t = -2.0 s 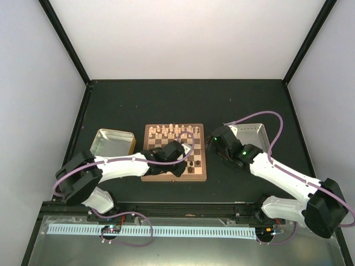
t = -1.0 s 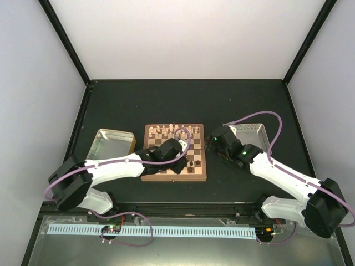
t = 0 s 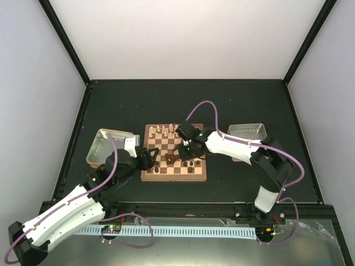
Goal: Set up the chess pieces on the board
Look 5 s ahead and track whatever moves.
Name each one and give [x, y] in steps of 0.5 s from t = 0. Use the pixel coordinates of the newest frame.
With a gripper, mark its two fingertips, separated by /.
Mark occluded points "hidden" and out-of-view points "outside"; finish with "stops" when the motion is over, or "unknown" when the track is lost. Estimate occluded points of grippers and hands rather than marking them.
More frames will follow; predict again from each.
tall dark chess piece: [172, 159] [172, 159] [172, 159] [172, 159] [172, 159] [172, 159] [172, 159] hidden hidden hidden [163, 161]
left gripper: [159, 149]/[155, 158] [158, 149]/[155, 158] [157, 148]/[154, 158] [158, 148]/[155, 159] [159, 149]/[156, 159] [159, 149]/[156, 160] [161, 150]/[159, 160] [167, 154]/[165, 161] [173, 158]/[171, 162] [171, 158]/[169, 162] [159, 150]/[155, 159]
right gripper: [181, 158]/[177, 149] [180, 157]/[177, 148] [179, 156]/[177, 147] [178, 153]/[176, 146] [177, 153]/[175, 146] [177, 153]/[175, 147] [177, 154]/[175, 147] [176, 155]/[174, 148] [176, 155]/[173, 149] [174, 151]/[172, 146] [168, 156]/[166, 151]

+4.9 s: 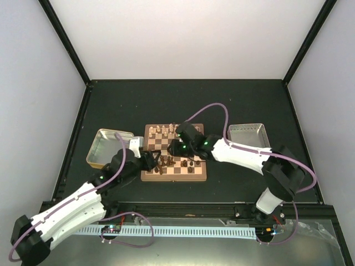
tall dark chess piece: [168, 161] hidden hidden hidden hidden hidden hidden hidden hidden [163, 152] [164, 153]
left gripper: [161, 151]/[158, 160] [149, 146]/[147, 154] [145, 144]/[143, 152] [145, 143]/[143, 151] [144, 143]/[143, 151] [144, 144]/[143, 152] [144, 144]/[143, 152] [144, 144]/[143, 152] [146, 145]/[144, 153] [155, 149]/[152, 157] [163, 150]/[162, 153]
right gripper: [170, 154]/[168, 149] [162, 167]/[159, 160] [160, 172]/[156, 164] [159, 173]/[155, 166] [157, 174]/[153, 167] [157, 174]/[153, 166] [161, 174]/[157, 167] [161, 174]/[157, 167] [165, 169]/[161, 162] [166, 160]/[164, 154] [166, 158]/[164, 154]

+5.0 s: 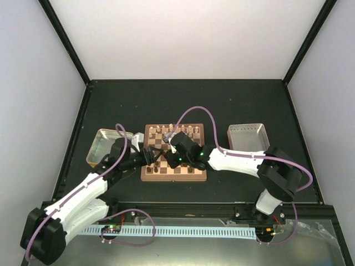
tall dark chess piece: [164, 153] [165, 154] [165, 153] [165, 153] [166, 152] [167, 147] stops
tall dark chess piece: hidden hidden hidden [171, 151] [171, 146] [170, 141] [170, 138] [171, 137] [173, 136] [177, 135] [180, 134]
left gripper: [163, 150]/[161, 154] [166, 150]/[165, 153] [167, 150]/[166, 152] [167, 149]/[166, 152] [167, 147]/[166, 149] [168, 142]/[167, 145] stops
right gripper: [166, 158]/[164, 154] [166, 158]/[165, 154] [165, 158]/[164, 155] [167, 158]/[167, 155] [170, 148]/[171, 145] [171, 138]/[171, 135] [172, 135]/[172, 132] [172, 134]/[172, 131] [176, 134]/[176, 131] [180, 133]/[180, 130] [184, 132]/[184, 129]

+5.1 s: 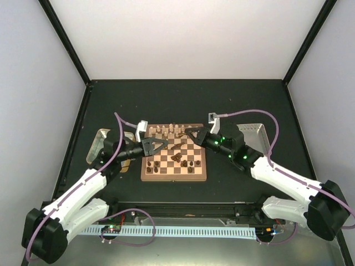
tall dark chess piece: [166, 146] [157, 142] [147, 138] [142, 136] [144, 136] [152, 136] [160, 136] [160, 136] [160, 136] [161, 137] [164, 141]
tall dark chess piece: [181, 134] hidden hidden hidden hidden hidden [171, 169] stops
left gripper: [168, 142]/[167, 144] [158, 137]/[157, 140] [148, 133]/[147, 137] [142, 130]/[142, 135] [144, 131]/[144, 134] [153, 131]/[152, 134] [161, 131]/[160, 134] [160, 131]/[159, 134] [160, 131]/[159, 134] [162, 132]/[161, 135] [164, 133]/[164, 136]
right gripper: [185, 132]/[185, 129] [175, 147]/[174, 144] [165, 162]/[163, 158] [161, 171]/[158, 166] [166, 169]/[163, 164] [167, 156]/[169, 150] [163, 142]/[172, 136] [158, 142]/[164, 135] [157, 141]/[162, 136] [159, 142]/[163, 138] [162, 145]/[166, 141]

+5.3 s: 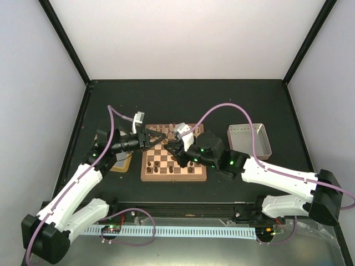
tall dark chess piece: [166, 142] hidden hidden hidden hidden hidden hidden hidden [178, 169] stops
left gripper: [165, 134]/[165, 137] [163, 128]/[163, 131] [161, 122]/[161, 125] [159, 122]/[158, 126] [149, 127]/[148, 134] [139, 130]/[138, 141] [137, 130]/[135, 142] stops
right gripper: [164, 146]/[167, 142] [161, 137]/[163, 134] [160, 130]/[161, 128] [161, 131]/[162, 128] [172, 145]/[171, 138] [180, 160]/[177, 150] [176, 168]/[171, 161] [176, 170]/[170, 164] stops

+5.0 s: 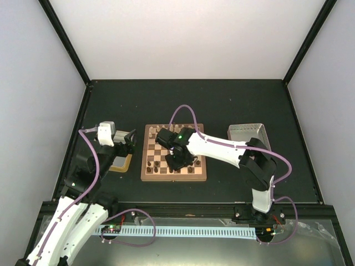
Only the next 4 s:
small dark chess piece: hidden hidden [177, 159] [179, 162] [180, 164] [182, 165] stops
right gripper: [177, 168]/[169, 165] [178, 164]/[171, 159] [179, 161]/[174, 154] [178, 162]/[173, 156] [177, 162]/[172, 156] [175, 161]/[170, 154] [175, 160]/[170, 153] [176, 161]/[171, 154] [176, 163]/[171, 155]

